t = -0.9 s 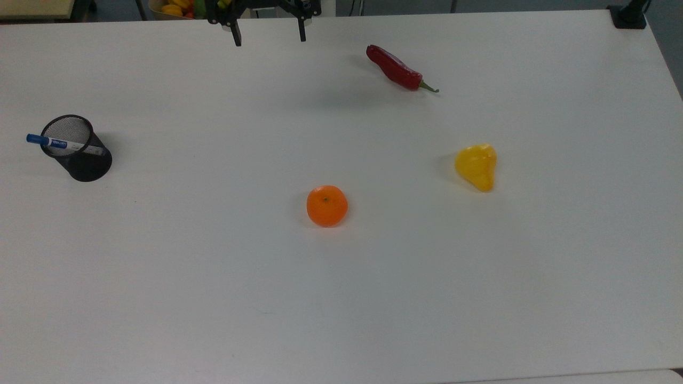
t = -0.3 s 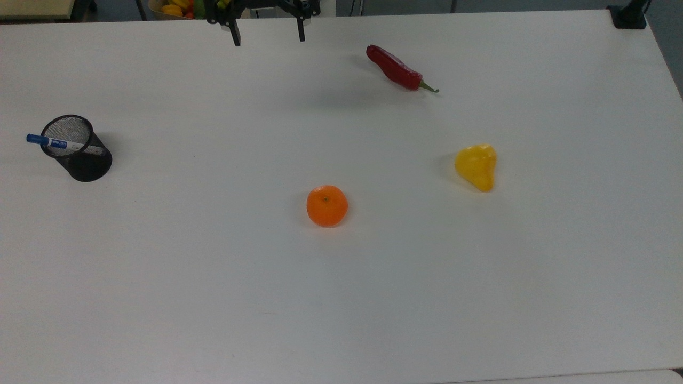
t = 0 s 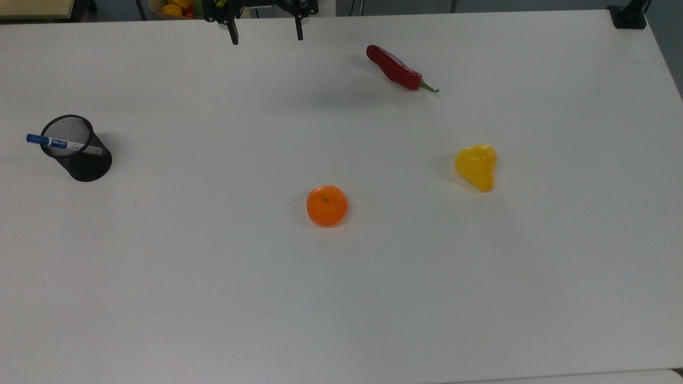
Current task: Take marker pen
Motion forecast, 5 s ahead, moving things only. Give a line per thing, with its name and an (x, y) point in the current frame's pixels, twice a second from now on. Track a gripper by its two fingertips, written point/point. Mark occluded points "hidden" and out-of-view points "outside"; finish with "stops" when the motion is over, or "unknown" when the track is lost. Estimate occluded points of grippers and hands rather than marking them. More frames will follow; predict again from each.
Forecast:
gripper: (239, 44)/(298, 40) (229, 40)/(287, 40) (164, 38)/(223, 45) (97, 44)/(150, 64) (44, 55)/(77, 89) (25, 86)/(41, 122) (24, 103)/(35, 134) (25, 114)/(33, 139) (27, 125)/(35, 148) (33, 135)/(38, 149) (32, 139)/(35, 146)

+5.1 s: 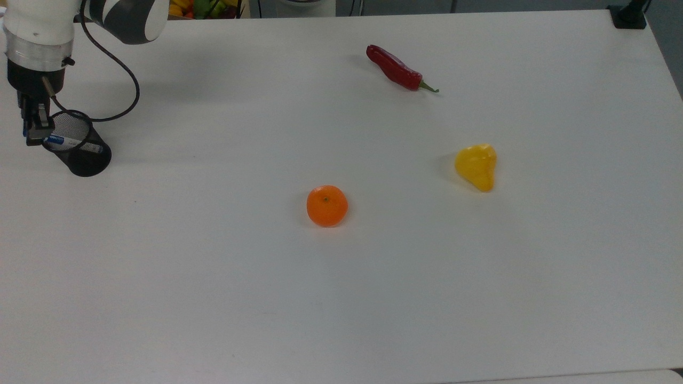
blue and white marker pen: (63, 141) (38, 129) (4, 85) (73, 50) (228, 67) (320, 72) (350, 95) (366, 109) (370, 109) (369, 117) (369, 117)
gripper: (31, 138)/(34, 146) outside/(1, 130) outside (21, 37)/(25, 44) (201, 73)/(210, 79) (317, 95)/(328, 97) (347, 124)/(357, 123) (365, 139)/(375, 138) (370, 135)/(379, 133) (362, 138)/(386, 134) (352, 137)/(395, 131)

